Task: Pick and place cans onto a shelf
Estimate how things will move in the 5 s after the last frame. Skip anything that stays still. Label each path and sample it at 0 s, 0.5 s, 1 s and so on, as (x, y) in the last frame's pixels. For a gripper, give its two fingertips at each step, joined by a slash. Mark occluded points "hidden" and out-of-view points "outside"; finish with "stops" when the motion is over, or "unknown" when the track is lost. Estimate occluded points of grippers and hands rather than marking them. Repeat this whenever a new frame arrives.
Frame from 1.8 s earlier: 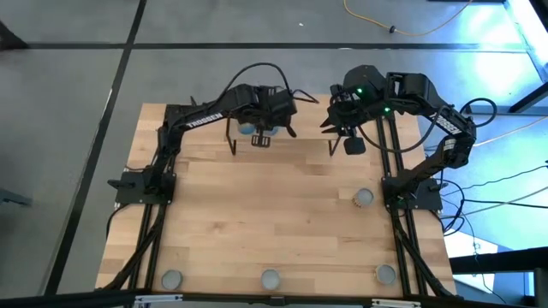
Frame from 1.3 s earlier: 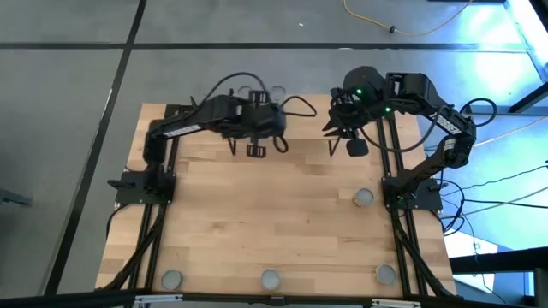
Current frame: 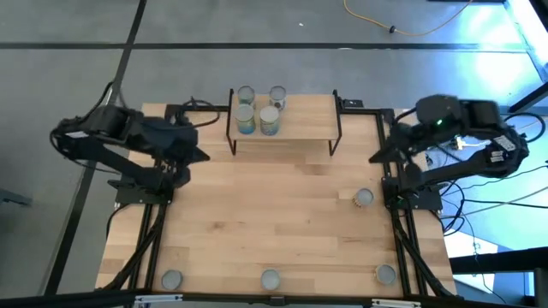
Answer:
orange striped can: (363, 198) (363, 198) (363, 198) (363, 198) (363, 198) (363, 198) (363, 198) (361, 195) (355, 187) (342, 166) (327, 137)
robot's left gripper: (211, 159)/(211, 159) (216, 197)/(216, 197) (222, 196)/(222, 197) (222, 198)/(222, 198) (222, 199)/(222, 199) (222, 200)/(222, 200) (222, 200)/(222, 200) (222, 200)/(222, 200) (221, 201)/(221, 201) stops
robot's right gripper: (370, 162)/(370, 162) (372, 191)/(372, 191) (372, 199)/(373, 196) (366, 188)/(369, 186) (367, 188)/(369, 185) (365, 190)/(368, 187) (364, 191)/(365, 187) (363, 189)/(364, 189) (361, 183)/(361, 183) (342, 163)/(342, 163) (316, 115)/(316, 115)

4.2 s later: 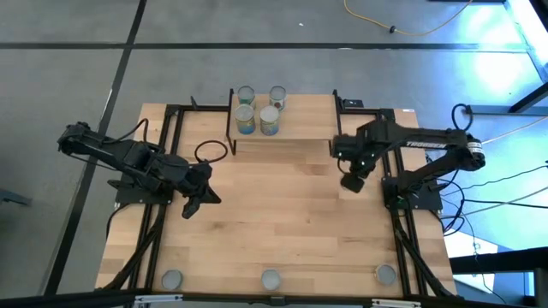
orange striped can: (350, 181) (335, 153) (320, 124) (307, 101) (304, 104) (305, 108) hidden hidden hidden hidden hidden
robot's right gripper: (358, 176)/(358, 176) (325, 143)/(325, 143) (316, 100)/(316, 100) (313, 97)/(313, 97) (311, 100)/(312, 99) (309, 99)/(311, 97) (311, 105)/(311, 105) (305, 116)/(305, 116) (312, 122)/(312, 122) (308, 115)/(308, 115) (306, 109)/(306, 109)

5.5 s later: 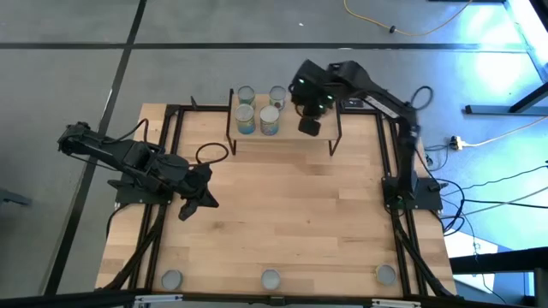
robot's left gripper: (218, 207)/(218, 207) (223, 198)/(223, 198) (224, 196)/(224, 197) (228, 198)/(228, 198) (241, 219)/(241, 222) (256, 246)/(255, 251) (266, 256)/(266, 261) (264, 270)/(263, 274) (264, 267)/(264, 271) (265, 268)/(265, 271) (267, 270)/(268, 274)
robot's right gripper: (304, 115)/(304, 115) (335, 132)/(335, 132) (370, 171)/(370, 171) (362, 210)/(362, 210) (355, 202)/(355, 202) stops

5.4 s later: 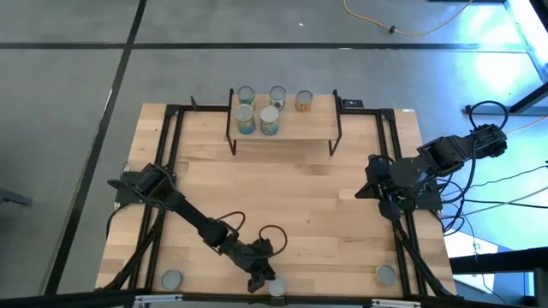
red and white can: (277, 286) (277, 276) (278, 266) (281, 244) (287, 191) (295, 148) (301, 127) (300, 122) (299, 122) stops
robot's left gripper: (274, 277)/(274, 281) (270, 275)/(270, 277) (274, 261)/(274, 261) (277, 231)/(277, 232) (279, 176)/(279, 176) (289, 128)/(289, 128) (301, 113)/(301, 113) (298, 111)/(298, 111) (296, 110)/(297, 111) (300, 108)/(301, 110) (311, 104)/(312, 106)
robot's right gripper: (356, 198)/(356, 198) (356, 199)/(356, 199) (356, 199)/(356, 199) (356, 200)/(356, 199) (354, 197)/(354, 196) (350, 187)/(350, 186) (347, 171)/(347, 170) (346, 171)/(346, 170) (346, 171)/(346, 171) (346, 171)/(346, 171) (344, 158)/(344, 158)

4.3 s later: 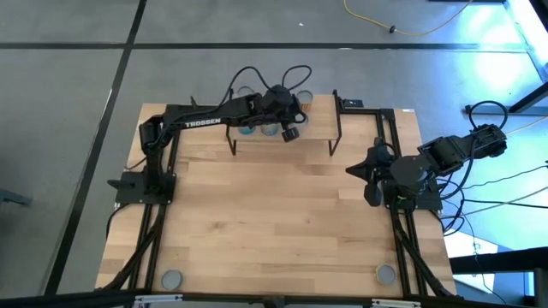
red and white can: (298, 121) (297, 121) (295, 120) (295, 120) (295, 120) (295, 120) (305, 119) (322, 117) (327, 110) stops
robot's left gripper: (297, 110)/(298, 112) (305, 106)/(306, 109) (305, 105)/(305, 105) (296, 113)/(296, 114) (287, 112)/(287, 112) stops
robot's right gripper: (346, 171)/(346, 171) (346, 167)/(346, 166) (333, 147)/(333, 147) (309, 133)/(309, 133) (293, 114)/(293, 114) (298, 116)/(298, 115) (304, 118)/(304, 118) (324, 115)/(324, 115) (335, 104)/(335, 104) (333, 98)/(333, 98) (339, 118)/(339, 118)

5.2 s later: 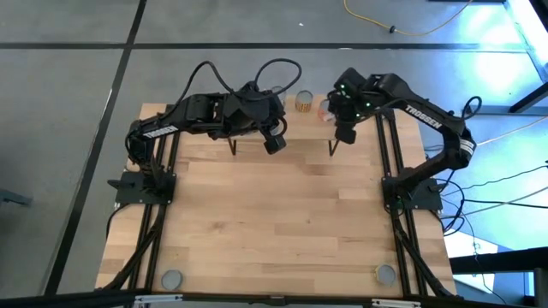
robot's left gripper: (285, 113)/(285, 113) (284, 112)/(284, 112) (284, 112)/(284, 112) (284, 112)/(284, 112) (273, 136)/(273, 136) (242, 149)/(242, 149) (225, 175)/(225, 175) (193, 207)/(193, 207) (179, 225)/(180, 228) (173, 248)/(172, 251) (173, 258)/(173, 261)
robot's right gripper: (336, 125)/(336, 125) (328, 123)/(328, 123) (329, 112)/(329, 112) (330, 112)/(330, 112) (347, 131)/(347, 131) (387, 154)/(387, 154) (379, 164)/(379, 164) (366, 162)/(366, 162) (362, 159)/(362, 159) stops

